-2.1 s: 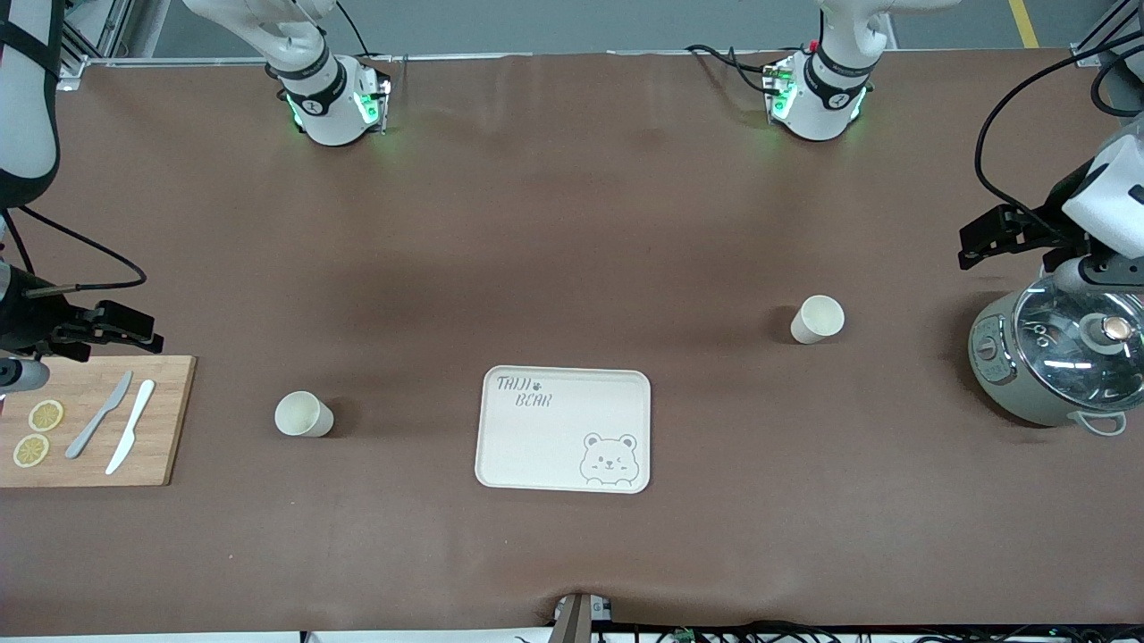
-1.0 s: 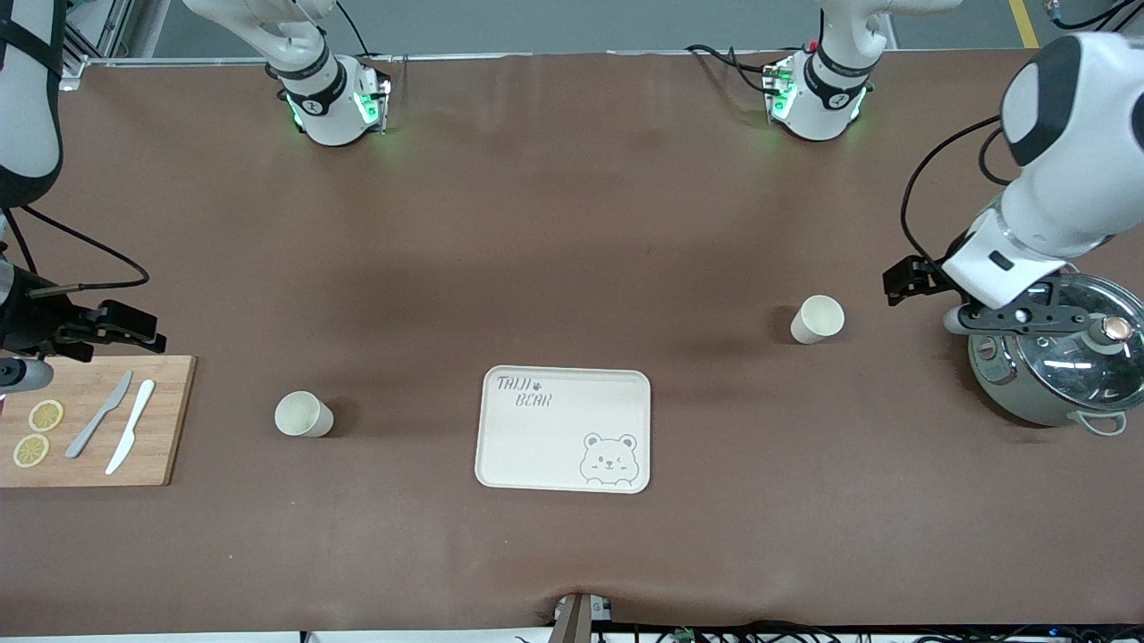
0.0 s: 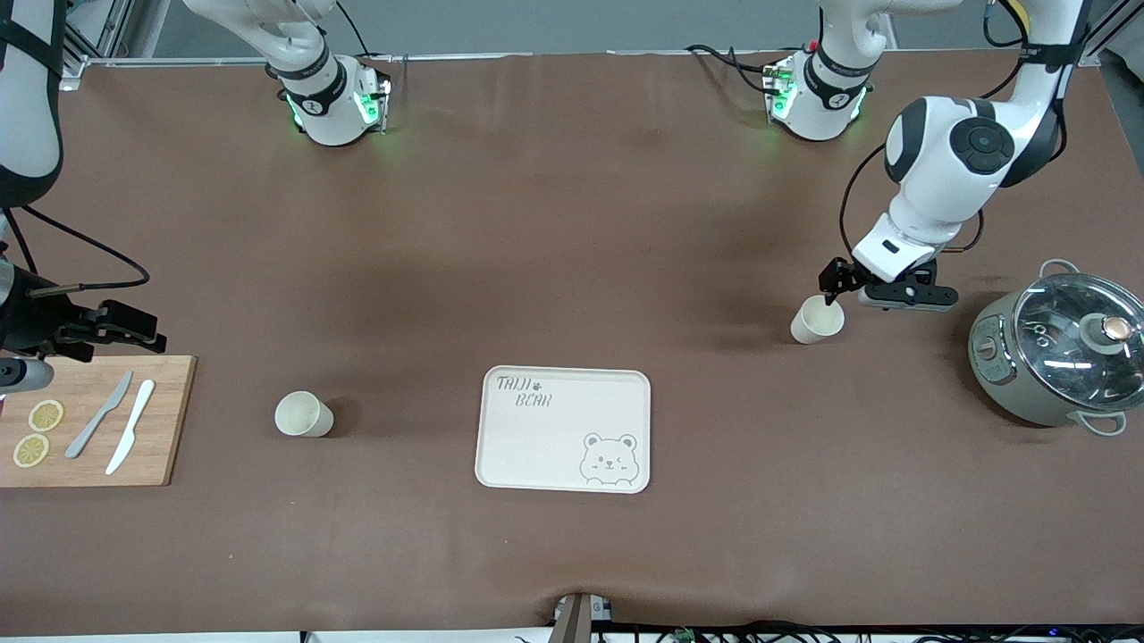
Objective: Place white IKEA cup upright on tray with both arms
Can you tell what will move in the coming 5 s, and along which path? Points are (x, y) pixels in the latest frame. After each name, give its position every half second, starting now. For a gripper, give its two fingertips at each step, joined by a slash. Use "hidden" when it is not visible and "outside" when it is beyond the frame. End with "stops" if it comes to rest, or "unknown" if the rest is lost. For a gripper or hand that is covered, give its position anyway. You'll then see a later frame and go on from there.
white cup: (817, 320) (817, 320) (817, 320) (817, 320) (817, 320) (799, 329) (774, 340) (731, 357) (661, 379) (632, 383) (618, 395)
robot's left gripper: (830, 301)/(882, 305) (816, 313)/(866, 319) (825, 321)/(873, 326) (823, 321)/(870, 326) (824, 318)/(861, 322) (838, 323)/(842, 323) (818, 339)/(821, 339) (743, 364)/(746, 364) (673, 383)/(676, 383) (642, 381)/(645, 381) (631, 399)/(633, 399)
robot's right gripper: (96, 356)/(163, 347) (107, 367)/(172, 359) (146, 389)/(206, 382) (175, 396)/(233, 388) (200, 404)/(255, 397) (233, 408)/(285, 400) (255, 409)/(305, 398) (239, 417)/(289, 406) (242, 423)/(291, 412) (251, 425)/(299, 414) (254, 427)/(302, 417)

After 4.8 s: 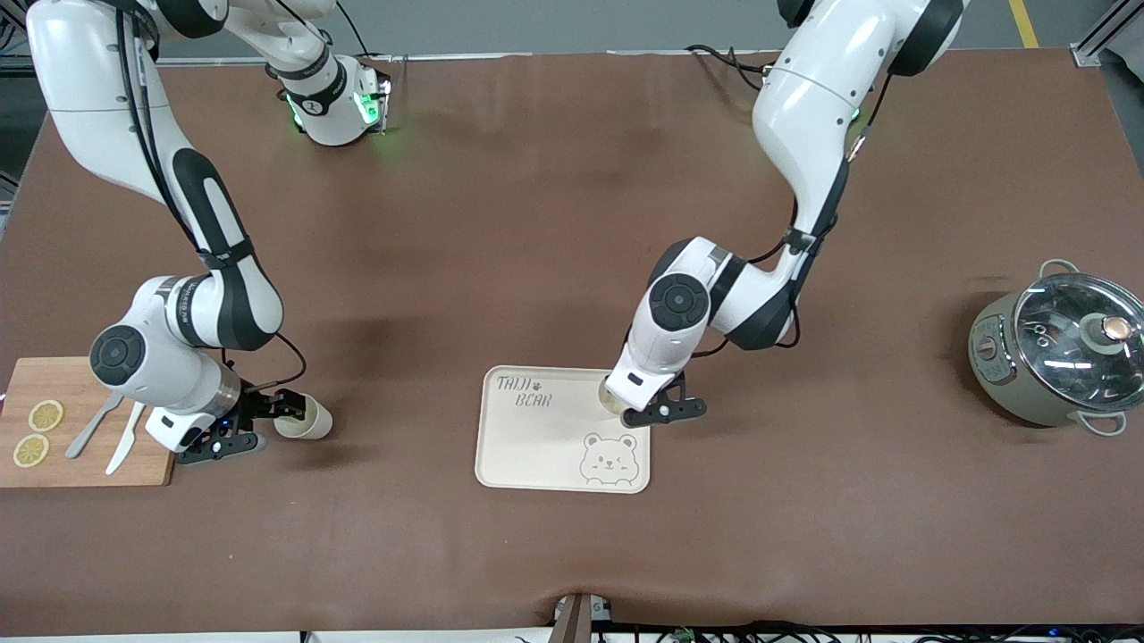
white cup: (302, 416) (303, 416) (304, 416) (304, 416) (303, 417) (303, 418) (313, 418) (317, 420) (360, 418) (403, 416) (444, 413)
robot's left gripper: (635, 395)/(638, 394) (631, 403)/(633, 403) (627, 406)/(636, 404) (611, 410)/(653, 403) (632, 400)/(684, 390) (768, 382)/(832, 377) (848, 398)/(913, 402) (875, 404)/(941, 407) (913, 343)/(987, 346) (945, 271)/(1025, 274) (957, 231)/(1037, 233)
robot's right gripper: (252, 427)/(300, 416) (255, 428)/(303, 417) (267, 428)/(300, 420) (283, 426)/(289, 424) (286, 426)/(288, 426) (286, 426)/(288, 426) (297, 425)/(299, 424) (300, 425)/(302, 425) (336, 423)/(338, 423) (388, 416)/(390, 416) (429, 410)/(431, 410)

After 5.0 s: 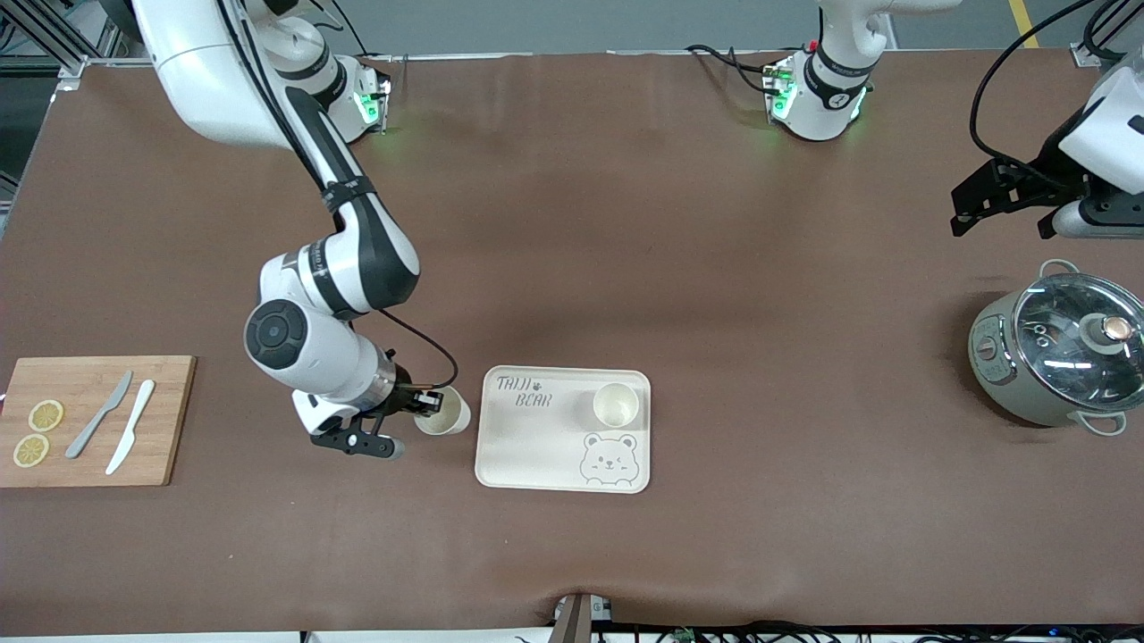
white cup: (441, 413) (474, 420) (496, 424) (512, 426) stops
robot's right gripper: (426, 410)/(428, 410) (461, 417)/(463, 418) (486, 422)/(488, 423) (501, 425)/(503, 425) (504, 426)/(506, 427) (504, 426)/(506, 426) (494, 426)/(511, 429) (475, 422)/(521, 432) (475, 424)/(521, 434) (463, 409)/(513, 419) (402, 388)/(458, 398)

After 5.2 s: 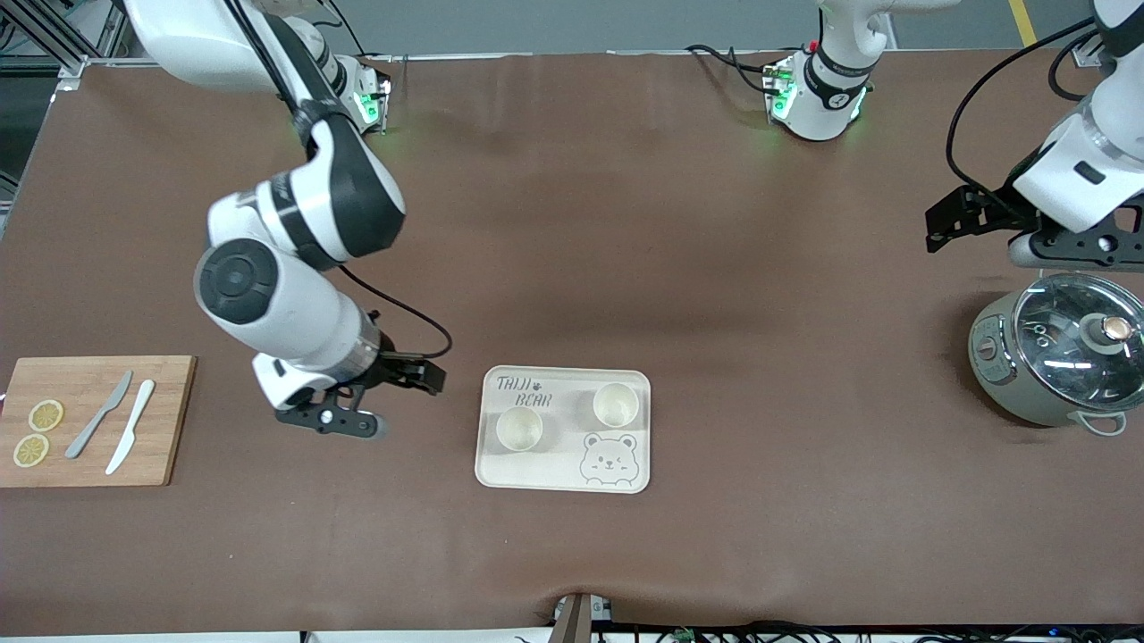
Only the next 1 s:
robot's right gripper: (375, 378)/(432, 386) (264, 343)/(327, 348) (145, 332)/(212, 330)

